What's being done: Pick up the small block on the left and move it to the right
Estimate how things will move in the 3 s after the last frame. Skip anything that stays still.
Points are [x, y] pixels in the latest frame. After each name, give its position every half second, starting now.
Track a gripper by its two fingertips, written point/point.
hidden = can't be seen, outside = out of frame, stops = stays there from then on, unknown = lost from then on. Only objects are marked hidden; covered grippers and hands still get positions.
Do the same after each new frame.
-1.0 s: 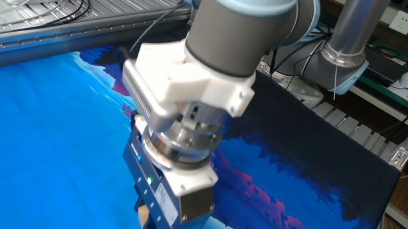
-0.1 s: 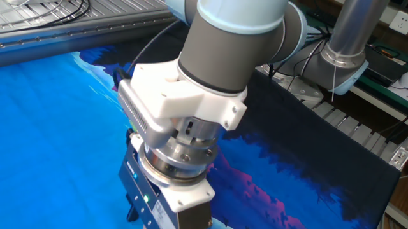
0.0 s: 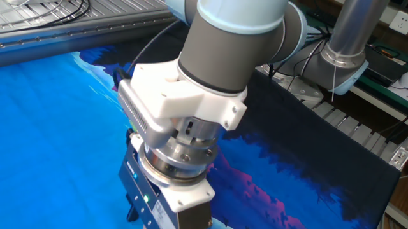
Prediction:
gripper: outside/[134, 217] outside/[131, 223] outside/[142, 203] [155, 204]/[139, 181] [107, 160]/[98, 148] [72, 145]/[70, 142] [62, 142]/[58, 139]

